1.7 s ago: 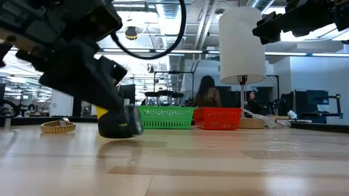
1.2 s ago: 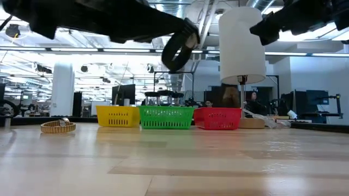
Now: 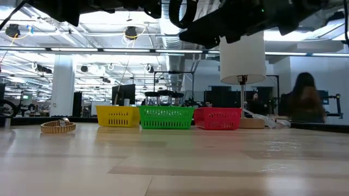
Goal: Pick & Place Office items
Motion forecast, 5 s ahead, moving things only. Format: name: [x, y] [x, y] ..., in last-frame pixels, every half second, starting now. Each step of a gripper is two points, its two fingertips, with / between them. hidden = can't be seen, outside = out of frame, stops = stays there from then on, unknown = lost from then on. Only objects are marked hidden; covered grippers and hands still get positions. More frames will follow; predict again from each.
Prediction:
black wristwatch: [184, 8] [184, 8] [185, 9] [188, 15] [192, 21] [214, 59] [217, 98] [217, 106] [217, 118] stops
robot's left gripper: outside outside outside outside [191, 0]/outside [188, 18]/[189, 11] stops
robot's right gripper: [189, 28]/[181, 36] [185, 7]/[179, 20] [178, 17]/[176, 22] [177, 22]/[177, 23] [180, 35]/[179, 36] [220, 58]/[221, 58] [220, 98]/[221, 98] [218, 98]/[219, 96] [224, 91]/[226, 86] [268, 70]/[266, 70] outside/[337, 51]

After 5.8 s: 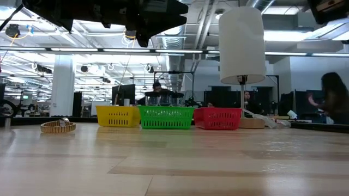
robot's left gripper: [187, 20]/[188, 11] [187, 19]/[188, 10] [187, 17]/[188, 8] [187, 16]/[188, 7] [187, 15]/[189, 6] stops

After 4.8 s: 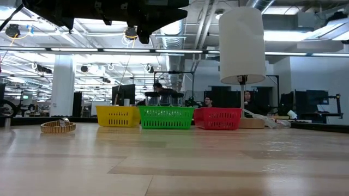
small red box: hidden hidden hidden hidden hidden [232, 85] [222, 73] [214, 65] stops
robot's left gripper: [188, 13]/[189, 4] [188, 13]/[189, 3] [188, 12]/[189, 3] [188, 12]/[189, 2] [188, 11]/[189, 1] outside [182, 41]/[187, 33] [178, 63]/[186, 51] [183, 58]/[191, 45] [186, 65]/[194, 52] [195, 66]/[204, 53]
robot's right gripper: outside outside outside outside outside [312, 126]/[289, 118] [219, 71]/[218, 63] [215, 70]/[215, 63] stops

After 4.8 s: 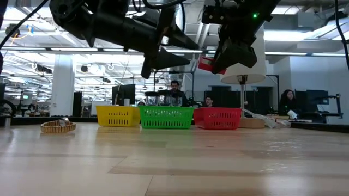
small red box: [212, 65] [212, 65] [209, 64] [200, 60] [197, 61] [196, 64] [187, 70] [163, 64] [128, 67] [113, 95] [115, 102]
robot's left gripper: [190, 60]/[198, 47] [198, 64]/[206, 50] [196, 69]/[204, 56] [195, 69]/[204, 57] [198, 64]/[201, 60] [198, 66]/[200, 63] [193, 78]/[195, 76] [168, 61]/[170, 59] [125, 72]/[127, 71] [113, 94]/[116, 93] [120, 101]/[125, 100]
robot's right gripper: [214, 71]/[214, 64] [214, 71]/[214, 64] [213, 71]/[213, 64] [198, 65]/[200, 59] [198, 65]/[200, 59] [197, 70]/[199, 64] [198, 72]/[201, 65] [200, 74]/[204, 68] [194, 71]/[197, 68] [189, 73]/[194, 70] [190, 74]/[194, 70]

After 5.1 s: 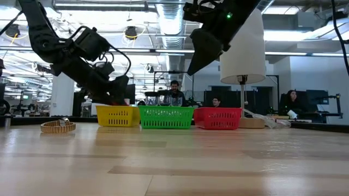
small red box: [116, 103] [117, 104] [121, 103] [123, 104] [123, 109] [124, 108] [125, 101] [124, 109] [123, 107] [120, 118] [120, 119]
robot's left gripper: [118, 104]/[124, 103] [117, 104]/[125, 104] [123, 102]/[132, 101] [126, 102]/[129, 102] [118, 104]/[128, 104] [122, 105]/[127, 105] [125, 98]/[132, 97] [121, 103]/[129, 104] [125, 104]/[130, 105] [123, 101]/[129, 103] [132, 71]/[136, 67]

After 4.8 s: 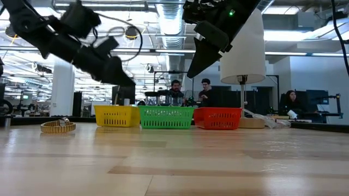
gold wristwatch: [58, 126] [58, 126] [58, 126] [58, 126] [58, 126] [80, 100] [118, 57] [163, 40] [183, 20] [187, 8] [187, 8]
robot's left gripper: [129, 88]/[134, 88] [130, 65]/[130, 57] [83, 104]/[73, 102] [56, 130]/[44, 131] [54, 134]/[50, 134] [95, 96]/[94, 96] [127, 38]/[127, 38] [180, 29]/[180, 28] [190, 16]/[190, 16] outside outside
robot's right gripper: [190, 77]/[193, 75] [187, 75]/[190, 74] [186, 74]/[189, 73] [179, 69]/[184, 69] [179, 69]/[184, 69] [178, 70]/[184, 70] [200, 77]/[198, 77] [257, 53]/[252, 51] [226, 21]/[224, 21] [201, 26]/[202, 29] [198, 0]/[198, 8]

